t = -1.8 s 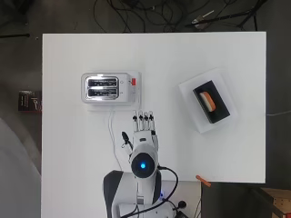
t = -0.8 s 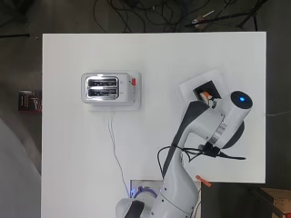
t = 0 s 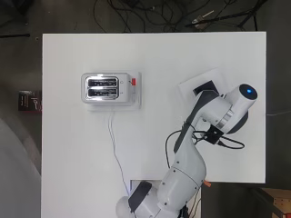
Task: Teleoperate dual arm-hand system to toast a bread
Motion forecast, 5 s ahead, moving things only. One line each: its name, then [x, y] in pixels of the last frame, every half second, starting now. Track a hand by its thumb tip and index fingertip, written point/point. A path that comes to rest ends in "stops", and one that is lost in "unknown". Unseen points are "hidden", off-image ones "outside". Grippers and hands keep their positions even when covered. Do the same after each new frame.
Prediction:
slice of bread: hidden hidden hidden [205, 100] [174, 87] [117, 78] hidden hidden hidden hidden [103, 92]
five-fingered robot hand: [205, 105]/[212, 98] [203, 104]/[209, 97] [205, 104]/[211, 99] [202, 103]/[208, 97] [176, 94]/[178, 87] [120, 82]/[121, 74] [109, 90]/[110, 83] [104, 94]/[104, 87] [102, 94]/[101, 85] [100, 94]/[95, 78] [125, 89]/[129, 64]

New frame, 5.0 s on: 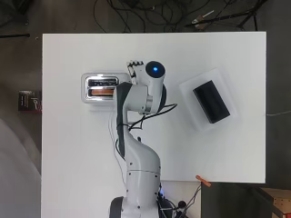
five-fingered robot hand: [125, 89]/[129, 64] [133, 81]/[147, 74] [134, 82]/[145, 69] [134, 83]/[144, 69] [136, 85]/[147, 70] [138, 87]/[151, 70] [139, 88]/[153, 70] [138, 85]/[150, 67] [137, 83]/[148, 65] [135, 82]/[148, 66] [132, 82]/[147, 67]

